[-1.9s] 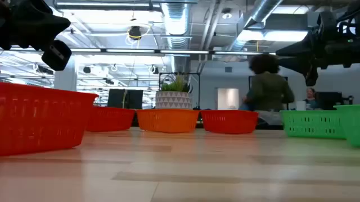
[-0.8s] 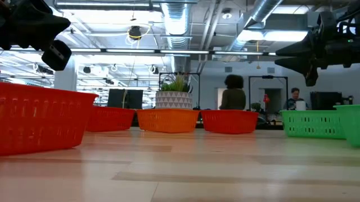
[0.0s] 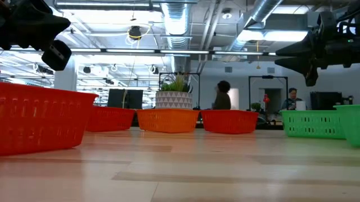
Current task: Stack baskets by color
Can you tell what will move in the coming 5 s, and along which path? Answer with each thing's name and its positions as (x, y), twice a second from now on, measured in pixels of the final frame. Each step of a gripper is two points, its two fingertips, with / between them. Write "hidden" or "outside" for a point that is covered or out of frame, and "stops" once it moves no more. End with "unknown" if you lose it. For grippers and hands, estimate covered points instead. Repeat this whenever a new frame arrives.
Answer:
robot's left gripper: (68, 26)/(68, 26) (72, 28)/(72, 28) (73, 28)/(73, 28) (83, 34)/(83, 34) (85, 36)/(85, 36) (87, 40)/(87, 40) (92, 50)/(92, 50) (92, 53)/(92, 52) (92, 34)/(91, 22) outside outside
robot's right gripper: (275, 55)/(275, 64) (275, 55)/(275, 64) (275, 55)/(275, 64) (275, 51)/(275, 60) (275, 51)/(275, 63) (275, 51)/(275, 63) (275, 51)/(275, 63) (275, 52)/(275, 64) (281, 23)/(277, 40) outside outside/(277, 2)

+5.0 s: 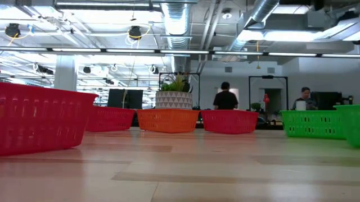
robot's left gripper: outside outside outside (118, 5)/outside (117, 4)/outside (120, 10)/outside (119, 24)/outside (117, 29)/(125, 7) (117, 30)/(126, 9) stops
robot's right gripper: outside/(278, 2) (269, 8)/(275, 17) (313, 17)/(316, 28) outside/(355, 10) outside outside (313, 29)/(327, 36) (342, 43)/(359, 46) (339, 65)/(352, 65) (358, 84)/outside outside

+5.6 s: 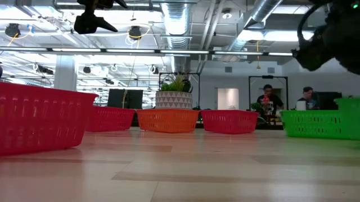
green plastic basket: (352, 118) (329, 88) (307, 58) (310, 68) (319, 89) (322, 101) (323, 118) (323, 121) stops
robot's right gripper: outside outside (278, 30)/(278, 31) (282, 60)/(282, 60) (286, 78)/(287, 78) (283, 91)/(286, 90) (281, 94)/(292, 91) (305, 54)/(328, 57) outside outside outside

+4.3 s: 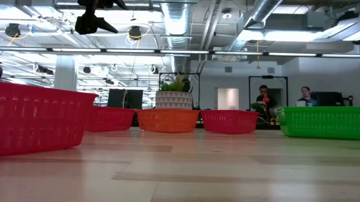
green plastic basket: hidden hidden hidden (321, 50) (317, 71) (315, 89) (319, 92) (321, 97) (322, 103) stops
robot's right gripper: outside outside outside (321, 50)/(321, 51) (305, 68)/(305, 68) (297, 83)/(296, 83) (299, 85)/(299, 85) (304, 91)/(304, 91) (304, 97)/(302, 97) (292, 82)/(290, 85) (292, 79)/(292, 83)

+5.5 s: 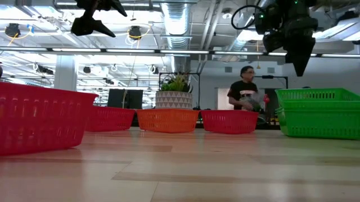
green plastic basket: (321, 104) (321, 111) (322, 118) stops
red plastic basket: (42, 119) (42, 119) (42, 119) (42, 119) (42, 119) (42, 119) (42, 119) (42, 119) (44, 119) (75, 115) (94, 112)
robot's left gripper: (116, 36)/(126, 18) (116, 36)/(126, 18) (114, 38)/(125, 20) (114, 36)/(124, 17) (107, 38)/(119, 19) (96, 44)/(108, 26) (57, 42)/(74, 24) (31, 66)/(53, 61) (20, 102)/(43, 101) (71, 122)/(84, 116) (189, 94)/(195, 86)
robot's right gripper: (300, 74)/(300, 75) (296, 81)/(296, 81) (303, 96)/(303, 96) (246, 59)/(246, 61) (192, 66)/(194, 71) (161, 85)/(164, 87) (164, 64)/(166, 68) (180, 62)/(181, 65) (197, 70)/(196, 72) (206, 67)/(204, 69) (219, 41)/(217, 45)

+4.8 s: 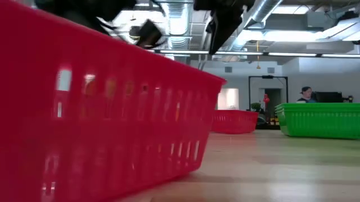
orange plastic basket: (110, 104) (207, 118) (215, 122) (216, 122) (220, 123) (209, 90) (177, 44) hidden hidden hidden hidden
robot's left gripper: (157, 107)/(164, 100) (210, 62)/(217, 44) (137, 35)/(147, 11) (112, 10)/outside (104, 10)/outside (101, 13)/outside (99, 22)/(108, 5) stops
robot's right gripper: (214, 50)/(211, 53) (237, 31)/(233, 37) (205, 19)/(200, 30) (188, 80)/(176, 82) (201, 124)/(189, 124) (201, 84)/(201, 84) (188, 71)/(189, 71) (181, 96)/(182, 96) (182, 100)/(183, 101) (184, 102)/(185, 103) (184, 102)/(186, 103)

